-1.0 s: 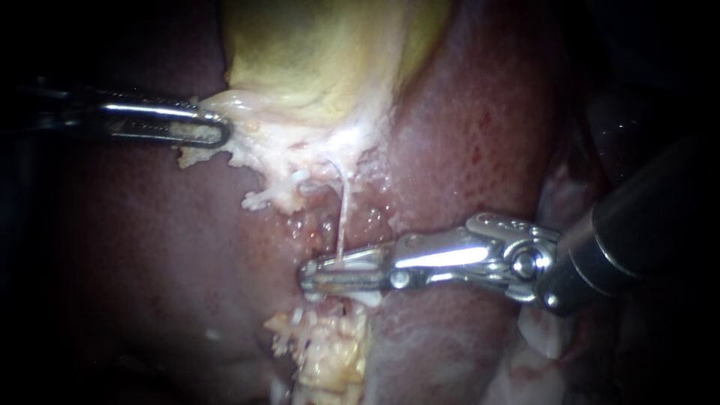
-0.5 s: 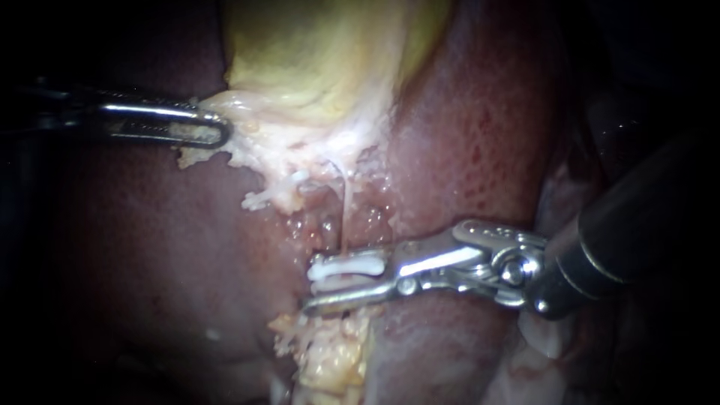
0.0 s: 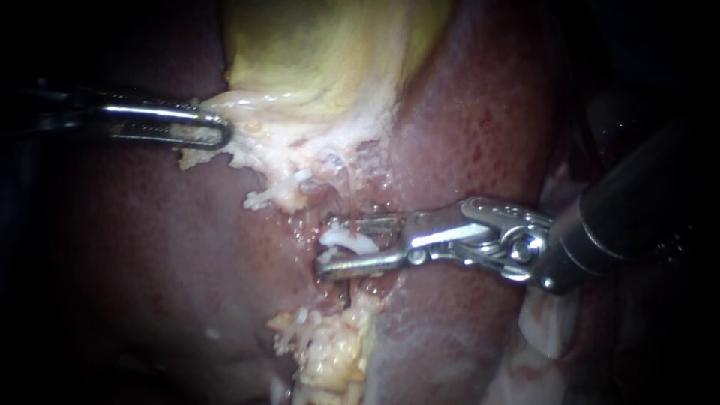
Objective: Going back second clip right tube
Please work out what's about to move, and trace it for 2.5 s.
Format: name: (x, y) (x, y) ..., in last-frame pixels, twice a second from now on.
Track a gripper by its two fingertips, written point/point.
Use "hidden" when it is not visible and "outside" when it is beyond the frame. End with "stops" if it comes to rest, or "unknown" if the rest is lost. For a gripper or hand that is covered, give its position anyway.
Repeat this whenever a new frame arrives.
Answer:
white surgical clip: (348, 241) (378, 236) (344, 246) (344, 246) (347, 247) (357, 247)
white surgical clip: (335, 258) (363, 251) (350, 271) (349, 271) (352, 271) (361, 272)
thin tissue tube: (351, 227) (372, 223) (348, 231) (348, 231) (351, 231) (362, 231)
left gripper: (229, 130)/(227, 139) (225, 129)/(223, 138) (224, 129)/(222, 138) (224, 128)/(222, 137) (232, 129)/(230, 138) (261, 141)/(259, 150)
right gripper: (325, 223)/(318, 271) (376, 214)/(362, 270) (395, 210)/(390, 269) (410, 203)/(408, 268) (427, 193)/(428, 264) (431, 194)/(433, 267)

